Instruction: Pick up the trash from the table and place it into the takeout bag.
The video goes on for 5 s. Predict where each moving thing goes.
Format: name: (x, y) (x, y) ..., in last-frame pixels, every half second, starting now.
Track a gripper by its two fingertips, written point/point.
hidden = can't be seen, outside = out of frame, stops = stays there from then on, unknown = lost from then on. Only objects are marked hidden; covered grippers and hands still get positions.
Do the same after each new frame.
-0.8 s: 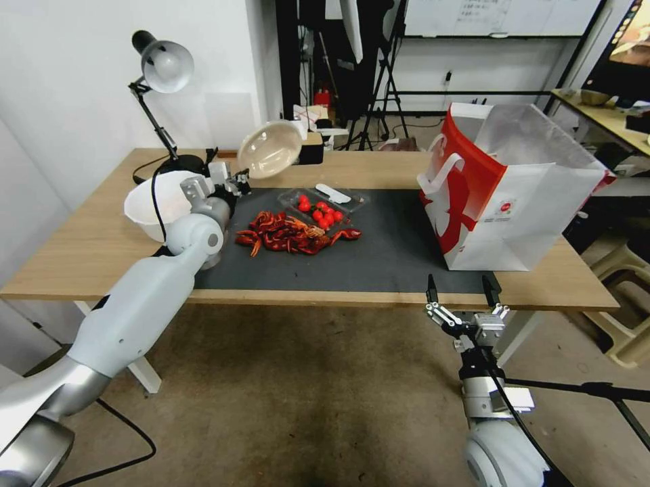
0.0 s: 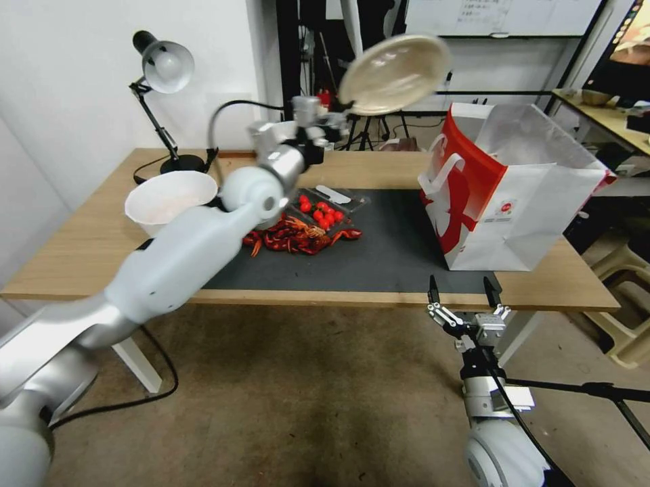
beige paper plate: (393, 74) (482, 70) hidden hidden hidden hidden hidden hidden hidden hidden hidden
robot's left gripper: (346, 103)/(346, 103) (432, 94)/(433, 94) (467, 122)/(467, 122) (479, 129)/(480, 130) (460, 106)/(489, 115) (367, 98)/(409, 102) (289, 125)/(327, 128) (236, 161)/(272, 162) (207, 178)/(247, 182) (199, 218)/(242, 227) (189, 246)/(235, 254)

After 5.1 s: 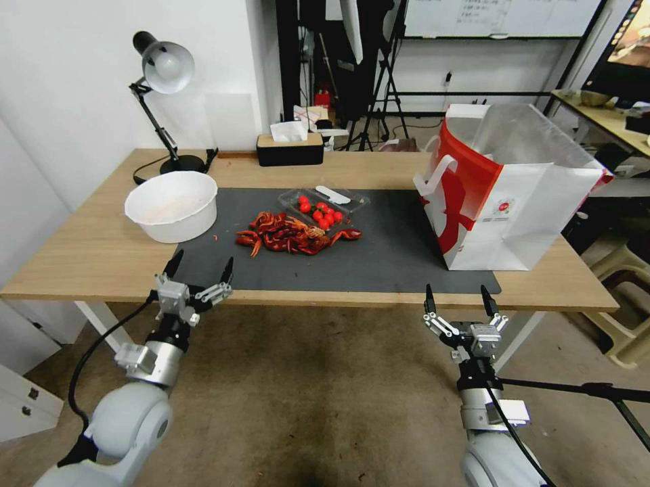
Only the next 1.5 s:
robot's left gripper: (185, 251)/(232, 259) (184, 274)/(232, 279) (186, 280)/(233, 285) (186, 280)/(233, 285)

